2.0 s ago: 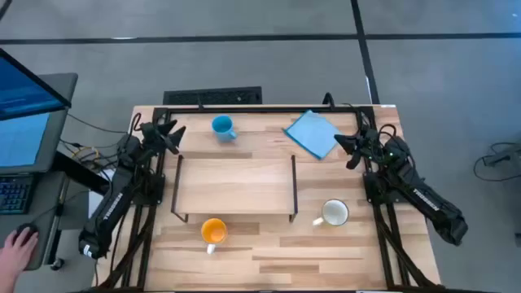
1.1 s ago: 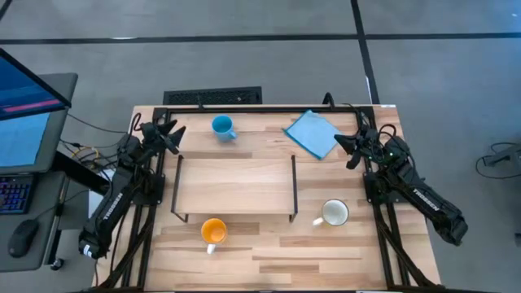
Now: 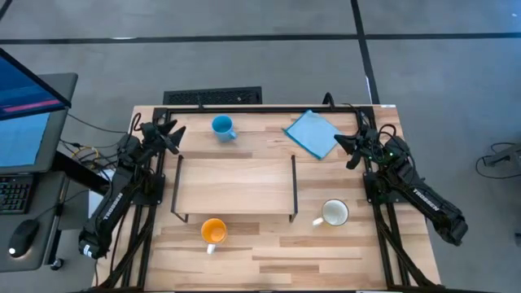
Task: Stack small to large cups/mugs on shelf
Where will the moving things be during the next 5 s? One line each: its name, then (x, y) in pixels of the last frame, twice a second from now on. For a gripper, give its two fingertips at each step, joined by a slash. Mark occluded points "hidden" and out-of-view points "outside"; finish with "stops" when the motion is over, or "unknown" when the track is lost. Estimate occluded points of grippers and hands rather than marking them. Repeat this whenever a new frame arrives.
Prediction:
robot's left gripper: (178, 121)/(186, 127) (178, 121)/(186, 127) (178, 121)/(186, 127) (179, 122)/(185, 125) (178, 122)/(184, 124) (176, 121)/(181, 121) (172, 119)/(177, 118) stops
robot's right gripper: (334, 136)/(334, 136) (334, 136)/(334, 136) (334, 136)/(334, 136) (334, 136)/(334, 136) (338, 130)/(338, 129) (351, 115)/(352, 115) (326, 86)/(326, 85) (272, 80)/(272, 79) (272, 78)/(272, 77) (277, 84)/(279, 79) (281, 91)/(285, 82)

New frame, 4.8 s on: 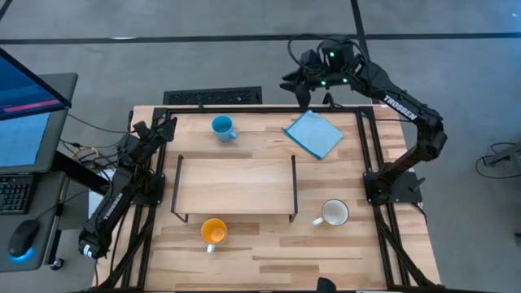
robot's right gripper: (280, 87)/(283, 79) (285, 91)/(288, 81) (302, 91)/(305, 79) (331, 153)/(333, 143) (336, 173)/(340, 163) (337, 186)/(342, 177) (337, 201)/(341, 191) (334, 205)/(339, 196) (337, 203)/(342, 194) (331, 211)/(338, 203) (335, 209)/(339, 204)

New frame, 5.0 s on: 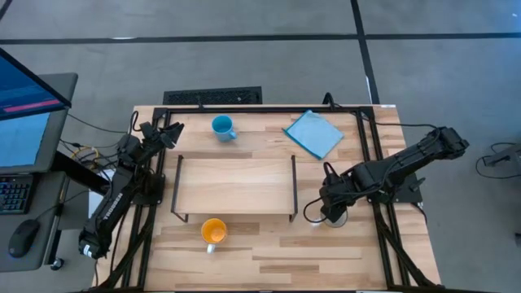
yellow mug with white interior: (333, 215) (333, 215) (334, 204) (335, 194) (335, 183) (311, 146) (288, 142) (277, 157) (276, 171) (274, 184) (274, 186)
robot's right gripper: (335, 209)/(339, 204) (337, 210)/(341, 207) (338, 210)/(339, 208) (335, 202)/(336, 201) (339, 173)/(340, 172) (322, 132)/(322, 130) (291, 122)/(291, 121) (283, 149)/(282, 147) (278, 156)/(277, 155) (275, 169)/(275, 168) (278, 173)/(277, 171)

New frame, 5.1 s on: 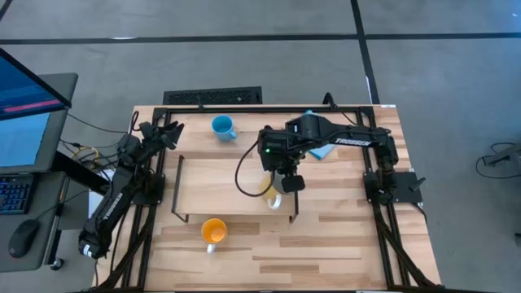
robot's right gripper: (278, 174)/(278, 172) (278, 174)/(277, 170) (277, 174)/(276, 170) (272, 174)/(271, 170) (267, 172)/(266, 168) (266, 172)/(264, 168) (265, 172)/(264, 168) (267, 175)/(264, 166) (271, 160)/(268, 144) (323, 122)/(324, 104) (339, 131)/(343, 115)

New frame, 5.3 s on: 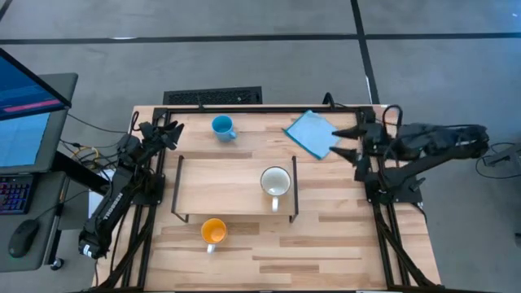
robot's left gripper: (178, 122)/(184, 124) (178, 122)/(184, 124) (177, 118)/(182, 123) (159, 120)/(165, 134) (146, 122)/(155, 129) (142, 120)/(153, 126) (157, 130)/(160, 143) (165, 140)/(163, 151) (159, 147)/(154, 158) (165, 131)/(162, 141) (178, 147)/(171, 154)

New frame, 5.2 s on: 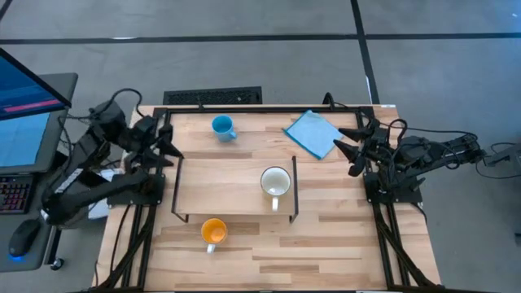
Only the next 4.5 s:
robot's left gripper: (184, 154)/(176, 162) (203, 174)/(195, 186) (216, 208)/(211, 219) (220, 223)/(216, 235) (222, 224)/(220, 233) (216, 238)/(213, 245) (216, 241)/(216, 247) (214, 246)/(213, 252) (210, 247)/(206, 258) (211, 244)/(207, 256)
robot's right gripper: (334, 140)/(339, 129) (334, 140)/(339, 129) (334, 141)/(339, 129) (332, 146)/(336, 134) (331, 150)/(334, 138) (331, 151)/(334, 138) stops

